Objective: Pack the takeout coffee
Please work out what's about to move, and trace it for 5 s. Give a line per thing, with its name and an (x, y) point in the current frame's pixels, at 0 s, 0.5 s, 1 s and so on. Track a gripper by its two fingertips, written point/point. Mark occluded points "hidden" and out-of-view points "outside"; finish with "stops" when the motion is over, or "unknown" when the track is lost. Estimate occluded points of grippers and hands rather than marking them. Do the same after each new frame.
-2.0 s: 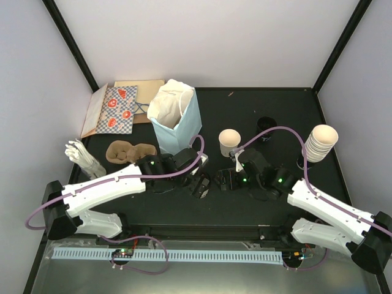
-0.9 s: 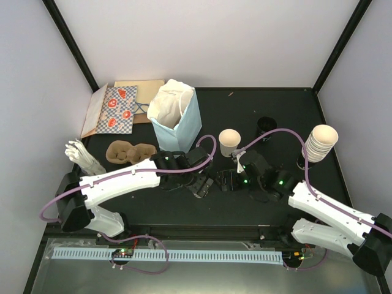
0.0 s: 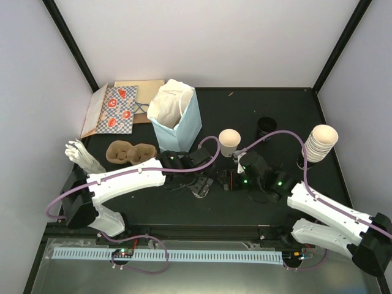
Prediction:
robot's left gripper: (188, 174)/(207, 187) (190, 175)/(206, 186) (191, 175)/(206, 186) (191, 175)/(206, 185) (191, 175)/(206, 185) (191, 175)/(206, 185) (191, 175)/(206, 185) (188, 173)/(208, 187) (178, 161)/(201, 174) (134, 146)/(159, 151) (128, 151)/(154, 156)
robot's right gripper: (216, 178)/(229, 177) (214, 182)/(222, 183) (210, 183)/(217, 183) (211, 182)/(217, 182) (215, 179)/(222, 179) (210, 178)/(217, 178) (211, 177)/(218, 177) (222, 166)/(232, 164) (220, 167)/(241, 159) (201, 174)/(222, 161) (194, 182)/(213, 167)

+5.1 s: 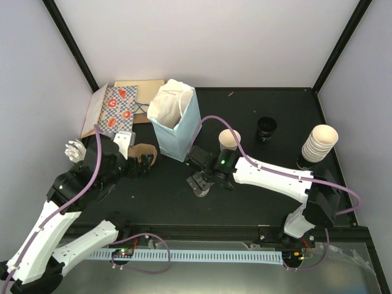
white coffee cup with black lid: (200, 183) (200, 183) (200, 183) (200, 183) (200, 183) (200, 182) (204, 179) (213, 174) (218, 170) (219, 170) (222, 171)
robot's left gripper: (127, 151)/(153, 156) (125, 151)/(151, 157) (127, 152)/(152, 158) (129, 152)/(153, 158) (130, 152)/(154, 159) (131, 152)/(155, 159) (131, 151)/(155, 158) (131, 125)/(158, 132) (139, 109)/(161, 113) (152, 103)/(162, 106) (162, 108)/(162, 108)
robot's right gripper: (194, 184)/(213, 169) (193, 184)/(210, 170) (192, 184)/(210, 170) (193, 184)/(209, 171) (193, 185)/(207, 173) (193, 184)/(207, 173) (196, 178)/(210, 167) (208, 173)/(223, 163) (216, 172)/(232, 162) (218, 172)/(234, 162) (221, 173)/(236, 162)

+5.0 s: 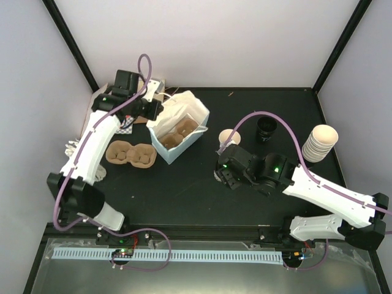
light blue paper bag: (178, 126) (179, 143) (182, 163) (181, 155) (183, 161) (182, 165) (182, 165) (183, 166) (184, 167) (186, 168) (190, 168)
white coffee cup with black lid: (222, 171) hidden hidden (251, 160) (248, 155) (224, 160) (212, 162) (207, 162) (204, 163) stops
brown pulp cup carrier: (179, 135) (183, 148) (187, 165) (180, 153) (181, 156) (182, 157) (182, 157) (183, 158) (184, 159) (186, 160) (190, 162)
robot's left gripper: (161, 109)/(162, 109) (155, 122)/(156, 122) (170, 143)/(170, 144) (169, 135)/(169, 135) (175, 143)/(175, 143) (177, 145)/(177, 145) (178, 146)/(178, 146) (178, 146)/(178, 146) (179, 146)/(179, 146) (182, 146)/(182, 146) (187, 148)/(187, 149)
robot's right gripper: (221, 173)/(237, 162) (231, 170)/(247, 160) (241, 167)/(258, 158) (249, 161)/(267, 153) (249, 160)/(268, 151) (233, 167)/(246, 153) (221, 169)/(233, 153) (214, 169)/(226, 154) (206, 169)/(219, 153) (200, 172)/(214, 157) (204, 171)/(219, 159)

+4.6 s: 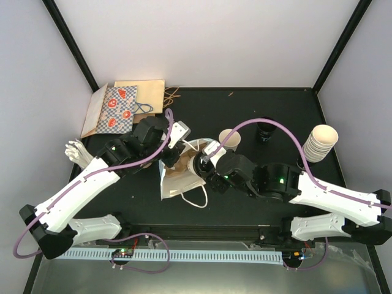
light blue paper bag: (187, 168) (191, 169) (193, 171) (195, 172) (197, 173) (199, 173) (202, 173) (204, 173) (207, 175) (209, 177) (210, 177)
white coffee cup with black lid: (200, 164) (204, 164) (205, 164) (207, 166) (209, 167) (210, 168) (211, 169) (212, 170) (214, 173) (216, 175) (215, 176)
brown pulp cup carrier: (187, 160) (191, 162) (194, 164) (196, 165) (198, 167) (200, 168) (201, 169) (203, 170) (205, 172) stops
robot's left gripper: (183, 147)/(184, 147) (188, 149)/(188, 149) (190, 150)/(191, 150) (193, 150)/(193, 150) (195, 151)/(195, 151) (196, 152)/(196, 152) (197, 150)/(197, 151) (197, 150)/(198, 151) (200, 151)/(200, 151) (201, 154)/(202, 154) (203, 154)/(203, 154)
robot's right gripper: (201, 172)/(215, 157) (203, 171)/(218, 159) (204, 169)/(220, 158) (209, 172)/(225, 162) (209, 173)/(225, 163) (205, 169)/(222, 160) (206, 172)/(222, 163) (208, 174)/(224, 165) (212, 178)/(227, 169) (212, 180)/(227, 171) (210, 182)/(225, 172)

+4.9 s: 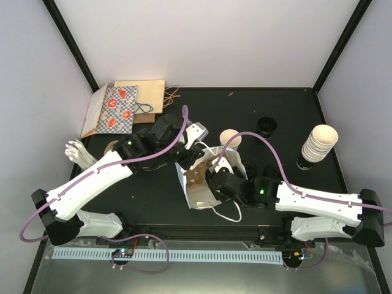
light blue paper bag: (209, 177) (210, 178) (210, 178) (210, 178) (211, 178) (212, 179) (213, 181) (213, 183) (211, 183) (208, 183) (206, 185)
robot's left gripper: (203, 153)/(203, 154) (203, 154)/(203, 154) (203, 153)/(203, 154) (203, 154)/(203, 154) (203, 154)/(203, 154) (202, 153)/(203, 155) (198, 152)/(206, 161) (171, 136)/(191, 147) (162, 149)/(181, 152) (165, 151)/(184, 155) (173, 143)/(190, 146)
robot's right gripper: (211, 182)/(225, 172) (210, 183)/(224, 172) (210, 183)/(224, 172) (209, 183)/(224, 172) (209, 185)/(223, 174) (209, 184)/(223, 173) (209, 184)/(224, 173) (211, 186)/(225, 175) (208, 187)/(221, 175) (203, 191)/(211, 176) (198, 194)/(203, 178)

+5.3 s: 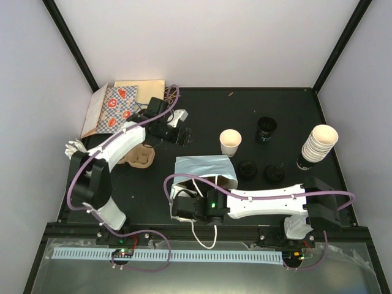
light blue paper bag: (203, 186) (200, 185) (201, 184) (201, 183) (201, 185) (199, 187) (198, 191) (196, 193) stops
robot's left gripper: (180, 138)/(196, 141) (191, 133)/(204, 135) (195, 136)/(205, 137) (195, 147)/(203, 148) (194, 151)/(202, 151) (191, 157)/(199, 157) (191, 159)/(198, 158) stops
robot's right gripper: (195, 197)/(199, 181) (198, 195)/(202, 179) (203, 191)/(207, 176) (200, 188)/(205, 174) (189, 188)/(194, 173) (185, 191)/(190, 176) (186, 193)/(190, 178) (186, 193)/(190, 179) (184, 192)/(187, 178) stops

